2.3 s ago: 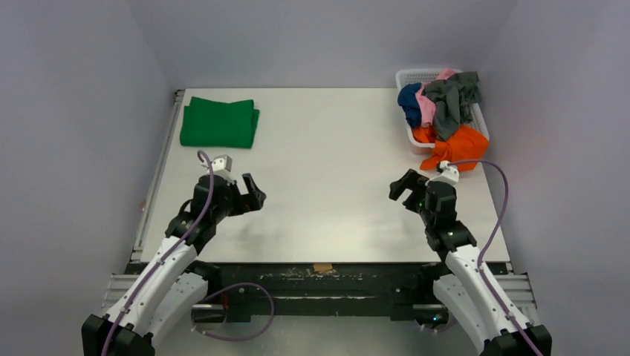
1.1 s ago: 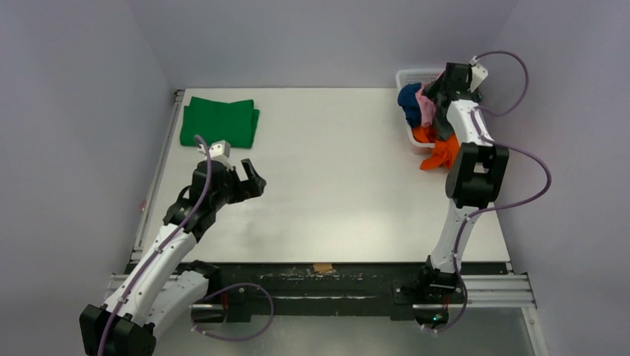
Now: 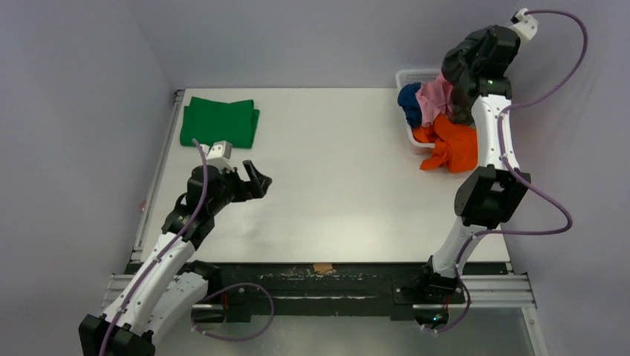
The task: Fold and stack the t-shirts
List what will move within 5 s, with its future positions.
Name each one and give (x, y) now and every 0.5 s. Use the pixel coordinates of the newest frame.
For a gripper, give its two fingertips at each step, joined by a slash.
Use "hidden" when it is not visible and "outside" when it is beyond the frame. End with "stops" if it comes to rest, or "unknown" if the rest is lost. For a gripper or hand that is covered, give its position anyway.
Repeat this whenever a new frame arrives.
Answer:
dark grey t-shirt: (467, 72) (410, 119) (343, 177) (317, 202) (318, 202) (318, 201) (321, 197) (321, 199) (319, 202) (317, 191) (321, 183)
robot's left gripper: (245, 182)/(269, 179) (239, 183)/(263, 180) (231, 194)/(254, 187) (246, 213)/(270, 204) (259, 194)/(280, 187) (275, 191)/(275, 191) (266, 166)/(266, 166) (261, 190)/(279, 185) (282, 174)/(298, 172) (283, 174)/(283, 174) (240, 165)/(240, 165)
robot's right gripper: (476, 43)/(479, 45) (383, 27)/(386, 27) (348, 90)/(351, 90) (376, 170)/(399, 174) (360, 167)/(380, 169) (357, 165)/(362, 166) (367, 152)/(367, 152) (365, 163)/(365, 163) (366, 166)/(366, 166) (372, 162)/(372, 162) (400, 156)/(400, 156)

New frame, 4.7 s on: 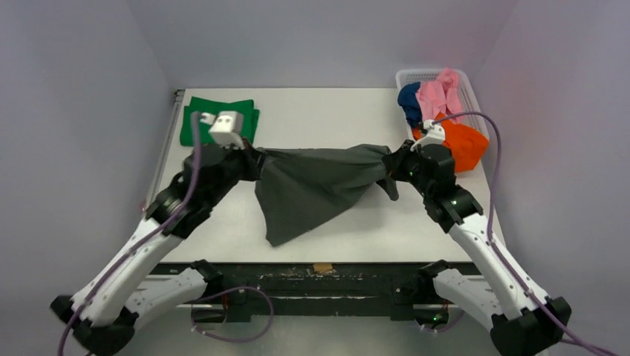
dark grey t-shirt: (315, 184) (321, 184) (314, 188) (312, 185) (312, 183) (312, 179) (325, 161) (329, 160) stops
robot's left gripper: (267, 153)/(267, 153) (227, 159)/(227, 159) (258, 98)/(258, 98) (257, 127)/(283, 127) (262, 198)/(289, 197) (274, 201)/(300, 197) (278, 171)/(302, 164) (262, 201)/(289, 199) (265, 215)/(282, 214) (273, 215)/(273, 215) (243, 200)/(243, 200)
robot's right gripper: (385, 157)/(385, 157) (417, 156)/(417, 156) (386, 149)/(386, 149) (366, 145)/(388, 152) (363, 183)/(385, 188) (336, 181)/(357, 184) (367, 155)/(386, 164) (379, 161)/(400, 169) (384, 174)/(405, 184) (389, 186)/(410, 196) (379, 220)/(398, 226)

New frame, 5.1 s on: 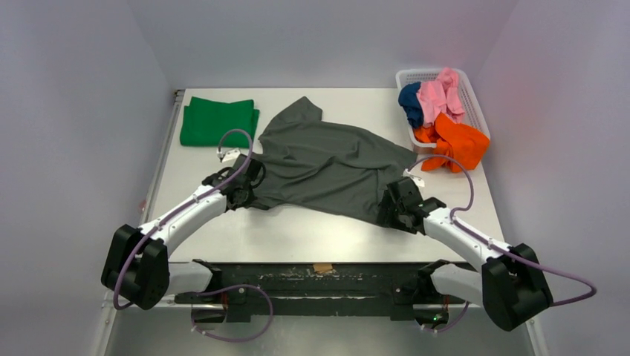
dark grey t-shirt: (330, 165) (330, 166) (330, 166) (330, 166) (325, 164) (299, 167) (268, 211) (294, 216) (320, 221) (327, 222) (327, 222)
robot's left gripper: (243, 200)/(243, 200) (241, 200)/(241, 200) (241, 200)/(241, 200) (241, 200)/(241, 200) (240, 195)/(240, 195) (208, 149)/(208, 149) (120, 144)/(120, 144) (236, 99)/(236, 99) (262, 134)/(286, 134) (271, 147)/(295, 143) (288, 137)/(310, 132)
robot's right gripper: (380, 220)/(399, 226) (391, 220)/(409, 229) (388, 220)/(400, 225) (386, 223)/(392, 225) (387, 221)/(387, 221) (409, 166)/(409, 166) (460, 162)/(460, 162) (410, 133)/(410, 133) (388, 152)/(402, 158) (368, 157)/(388, 164) (361, 159)/(381, 166)

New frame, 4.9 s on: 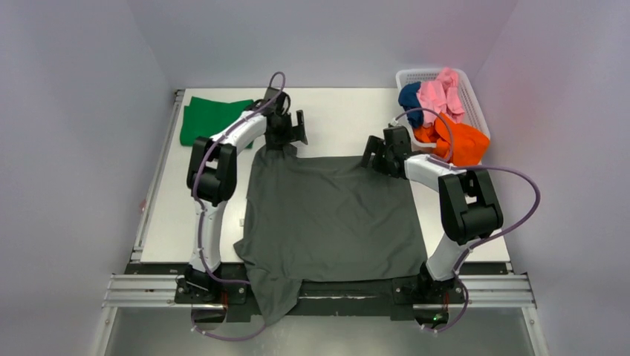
dark grey t-shirt: (327, 222) (327, 222) (327, 222) (327, 216) (330, 197) (332, 179) stops
robot's left gripper: (284, 147)/(307, 143) (288, 123)/(311, 118) (271, 192)/(298, 192) (275, 188)/(301, 188) (280, 165)/(305, 161) (284, 152)/(307, 146) (278, 154)/(301, 148) (267, 219)/(294, 219) (270, 251)/(283, 251) (277, 250)/(277, 250) (270, 252)/(270, 252)
robot's right gripper: (362, 163)/(382, 169) (363, 154)/(383, 161) (359, 192)/(382, 196) (359, 178)/(381, 183) (360, 146)/(380, 153) (360, 144)/(380, 151) (362, 147)/(383, 154) (377, 172)/(400, 182) (391, 175)/(415, 189) (408, 192)/(428, 210) (414, 208)/(421, 215)

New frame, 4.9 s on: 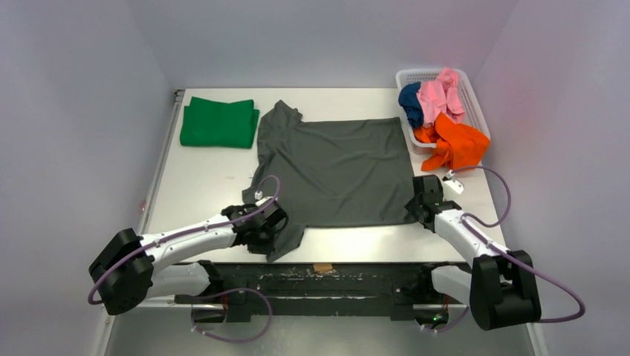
dark grey t-shirt: (331, 176) (331, 179) (331, 183) (329, 175) (333, 168) (333, 163) (333, 162) (332, 167) (330, 176) (330, 193) (330, 202)
robot's left gripper: (270, 252)/(270, 252) (267, 255)/(267, 255) (272, 260)/(272, 260) (287, 206)/(287, 206) (284, 172)/(284, 172) (277, 156)/(277, 155) (264, 151)/(289, 146) (259, 187)/(283, 180) (254, 193)/(278, 184) (242, 236)/(269, 229) (264, 212)/(290, 207)
robot's right gripper: (413, 208)/(422, 216) (417, 215)/(417, 215) (416, 224)/(416, 224) (413, 202)/(413, 202) (414, 183)/(414, 183) (414, 172)/(414, 172) (413, 155)/(431, 172) (374, 171)/(395, 180) (375, 173)/(395, 183) (380, 206)/(401, 216) (382, 201)/(404, 210)

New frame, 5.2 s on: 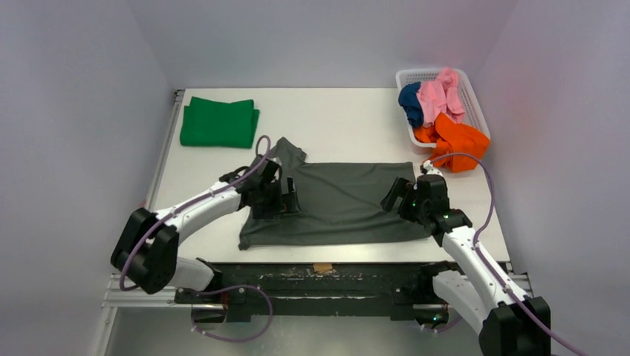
robot's left gripper: (275, 217)/(300, 211) (300, 185)/(325, 182) (285, 185)/(312, 184) (294, 197)/(319, 195) (291, 158)/(317, 156) (276, 134)/(296, 131) (282, 143)/(289, 142) (286, 147)/(286, 147) (284, 147)/(284, 147) (285, 153)/(285, 153) (282, 156)/(282, 156)
robot's right gripper: (382, 202)/(404, 210) (385, 201)/(407, 210) (387, 199)/(410, 208) (387, 200)/(409, 209) (389, 192)/(412, 203) (386, 189)/(409, 200) (386, 189)/(408, 200) (391, 161)/(411, 172) (391, 150)/(406, 157) (397, 155)/(411, 160) (405, 163)/(408, 164)

